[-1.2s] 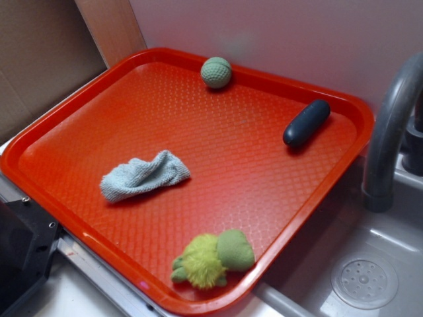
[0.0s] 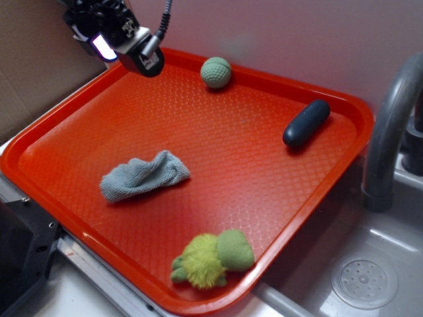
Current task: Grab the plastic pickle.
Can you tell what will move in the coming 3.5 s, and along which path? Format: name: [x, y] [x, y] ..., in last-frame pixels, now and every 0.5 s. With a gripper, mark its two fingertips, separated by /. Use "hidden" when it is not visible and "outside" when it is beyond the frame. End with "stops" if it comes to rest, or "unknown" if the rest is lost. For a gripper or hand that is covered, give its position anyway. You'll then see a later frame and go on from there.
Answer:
dark green plastic pickle: [307, 124] [307, 124] [307, 124] [307, 124] [308, 124] [263, 121] [166, 62] [88, 15]
robot's right gripper: [126, 50]/[159, 59] [127, 51]/[160, 60] [222, 97]/[269, 103] [266, 123]/[319, 133] [301, 124]/[344, 136] [276, 122]/[305, 131] [149, 54]/[174, 62] outside/[119, 3]

